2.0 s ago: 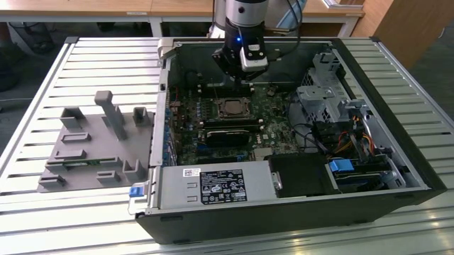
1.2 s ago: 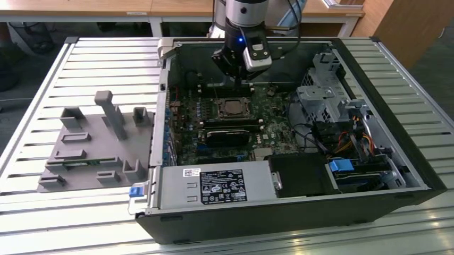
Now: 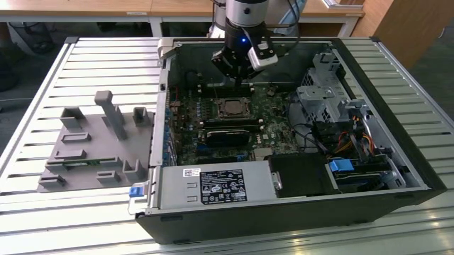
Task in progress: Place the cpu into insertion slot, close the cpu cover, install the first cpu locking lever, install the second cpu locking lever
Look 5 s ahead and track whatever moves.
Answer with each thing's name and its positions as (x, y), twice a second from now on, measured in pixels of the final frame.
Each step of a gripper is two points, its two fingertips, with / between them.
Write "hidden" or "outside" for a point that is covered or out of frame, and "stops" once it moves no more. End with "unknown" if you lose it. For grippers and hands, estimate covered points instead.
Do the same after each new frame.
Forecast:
gripper: (238, 90)/(238, 90) (238, 90)/(238, 90) (238, 90)/(238, 90) (238, 90)/(237, 90) (237, 90)/(237, 90) (234, 89)/(234, 89) (231, 89)/(231, 89) (228, 89)/(228, 89) (225, 90)/(225, 90) (224, 90)/(223, 90) (220, 90)/(220, 90)

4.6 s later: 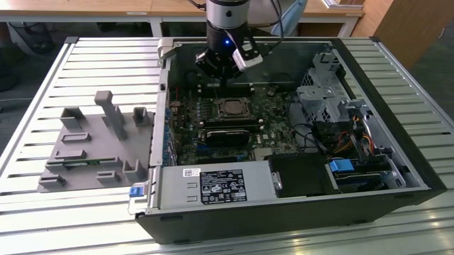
gripper: (223, 90)/(223, 90) (220, 90)/(219, 90) (216, 90)/(216, 90) (213, 90)/(213, 90) (212, 90)/(211, 90) (210, 89)/(210, 89) (210, 88)/(209, 88) (209, 87)/(209, 87) (209, 86)/(209, 86) (210, 86)/(210, 86) (213, 86)/(213, 86)

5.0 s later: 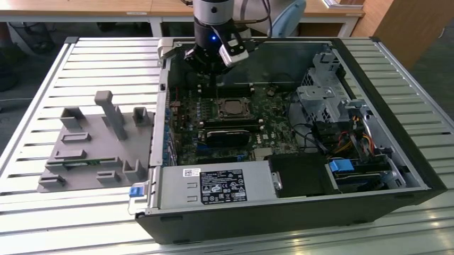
metal cpu locking lever: (217, 90) (221, 91) (225, 92) (228, 93) stops
gripper: (213, 86)/(213, 86) (217, 86)/(217, 86) (223, 86)/(222, 86) (226, 85)/(226, 85) (226, 84)/(226, 84) (227, 86)/(227, 86) (229, 87)/(228, 87) (230, 87)/(229, 88) stops

